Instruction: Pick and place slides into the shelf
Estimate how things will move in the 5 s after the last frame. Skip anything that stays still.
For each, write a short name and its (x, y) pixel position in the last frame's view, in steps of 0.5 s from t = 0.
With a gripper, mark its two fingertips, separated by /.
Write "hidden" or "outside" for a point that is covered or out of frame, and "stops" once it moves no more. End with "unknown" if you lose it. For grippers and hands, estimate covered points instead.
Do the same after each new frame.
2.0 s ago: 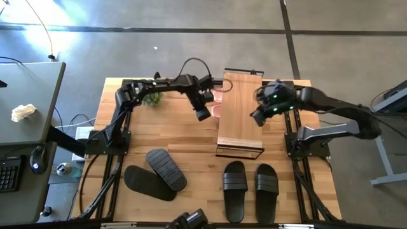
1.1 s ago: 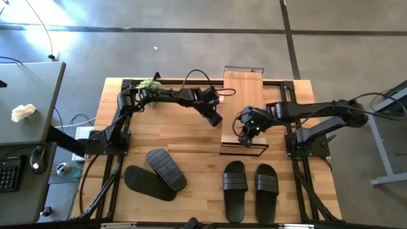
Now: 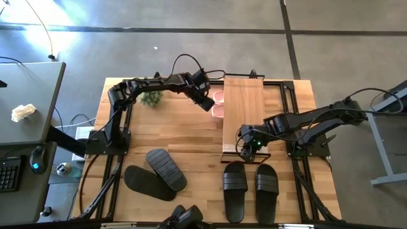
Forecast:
robot's left gripper: (208, 106)/(208, 106) (207, 112)/(207, 112) (206, 113)/(206, 113) (205, 112)/(205, 112) (207, 109)/(207, 109) (205, 108)/(205, 108) (198, 104)/(198, 104) (190, 134)/(190, 134) (195, 178)/(195, 178) (189, 198)/(189, 200) (184, 187)/(186, 197)
robot's right gripper: (242, 151)/(242, 151) (263, 112)/(263, 112) (272, 113)/(272, 113) (264, 119)/(264, 119) (262, 118)/(262, 118) (266, 118)/(266, 118) (273, 116)/(273, 116) (275, 119)/(275, 119) stops

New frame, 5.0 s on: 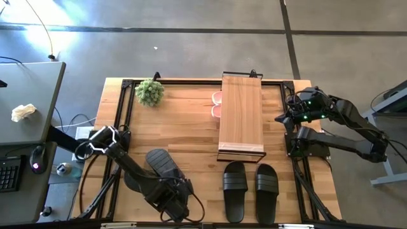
black slide sandal: (166, 170) (164, 166) (161, 161) (161, 160) (160, 159) (160, 159) (160, 159) (160, 158) (161, 156) (159, 167) (176, 157)
robot's left gripper: (184, 187)/(186, 197) (178, 181)/(179, 186) (186, 168)/(186, 168) (185, 175)/(185, 175) (167, 188)/(167, 190) (160, 170)/(162, 182) (169, 164)/(173, 177) (172, 162)/(174, 174) (174, 163)/(176, 167) (178, 163)/(179, 165) (195, 150)/(196, 152)

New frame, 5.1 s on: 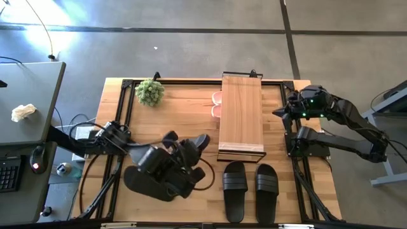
black slide sandal: (179, 155) (188, 122) (217, 111) (231, 106) (231, 109) (231, 106) (231, 107) (230, 106) (229, 108) (233, 116) (236, 129)
robot's left gripper: (196, 147)/(197, 149) (186, 114)/(188, 116) (203, 105)/(204, 108) (219, 101)/(220, 103) (219, 101)/(220, 103) (220, 100)/(220, 102) (220, 101)/(221, 103) (220, 101)/(221, 103) (216, 102)/(219, 110) (202, 110)/(203, 123) (192, 117)/(190, 122)
robot's right gripper: (272, 113)/(272, 113) (268, 115)/(268, 115) (258, 111)/(256, 108) (243, 110)/(239, 104) (245, 117)/(240, 110) (248, 118)/(243, 111) (243, 115)/(239, 108) (234, 118)/(231, 111) (233, 114)/(233, 113) (248, 121)/(248, 121) (262, 144)/(261, 144)

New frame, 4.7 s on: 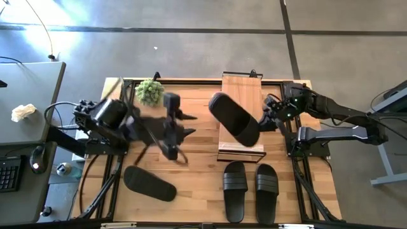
black slide sandal: (235, 120) (238, 135) (240, 151) (241, 153) (242, 155) (239, 159) (235, 157) (231, 154) (230, 151) (229, 148) (229, 148)
robot's left gripper: (197, 119)/(196, 129) (194, 128)/(192, 132) (193, 136)/(193, 136) (179, 140)/(179, 140) (177, 138)/(177, 138) (189, 150)/(189, 151) (194, 143)/(194, 143) (187, 135)/(188, 140) (190, 135)/(192, 136) (197, 136)/(198, 138) (198, 137)/(199, 138)
robot's right gripper: (254, 131)/(254, 131) (264, 149)/(264, 149) (267, 156)/(267, 156) (266, 156)/(266, 156) (267, 156)/(267, 156) (265, 159)/(265, 159) (261, 160)/(261, 160) (256, 157)/(256, 157) (251, 152)/(251, 151) stops

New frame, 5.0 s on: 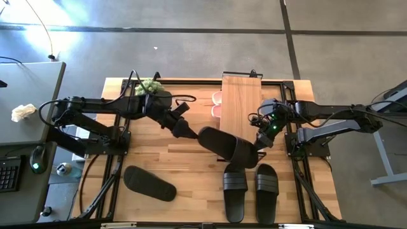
black slide sandal: (229, 148) (230, 148) (229, 148) (227, 146) (227, 145) (226, 143) (222, 140) (209, 135) (196, 130) (198, 128) (211, 124)
robot's left gripper: (198, 137)/(199, 138) (199, 133)/(200, 135) (199, 133)/(202, 136) (204, 137)/(207, 140) (205, 138)/(206, 140) (205, 135)/(206, 136) (202, 127)/(203, 127) (172, 106)/(173, 106) (164, 127)/(165, 127) (183, 129)/(184, 128) (195, 128)/(197, 127)
robot's right gripper: (251, 151)/(251, 151) (252, 152)/(252, 152) (253, 152)/(253, 152) (250, 150)/(249, 150) (250, 150)/(250, 150) (250, 150)/(250, 150) (251, 150)/(251, 149) (263, 142)/(263, 139) (268, 142)/(267, 140) (267, 140)/(266, 138) (265, 138)/(265, 136)

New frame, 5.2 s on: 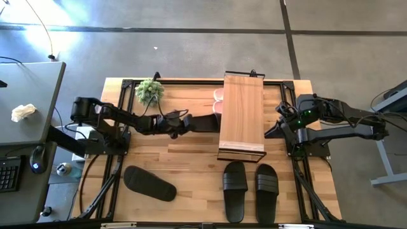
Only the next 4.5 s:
black slide sandal: (214, 123) (214, 125) (215, 127) (215, 128) (223, 125) (229, 124) (231, 125) stops
robot's left gripper: (195, 126)/(197, 125) (196, 129)/(197, 128) (197, 130)/(198, 130) (196, 130)/(198, 129) (204, 127)/(206, 126) (212, 122)/(214, 122) (214, 126)/(215, 125) (213, 123)/(215, 123) (211, 125)/(216, 125) (208, 133)/(213, 134)
robot's right gripper: (265, 137)/(265, 135) (264, 133)/(265, 133) (268, 124)/(272, 125) (254, 123)/(257, 125) (253, 123)/(256, 124) (253, 123)/(255, 124) (254, 126)/(254, 126) (256, 125)/(256, 125) (249, 132)/(249, 132) (244, 137)/(245, 133)

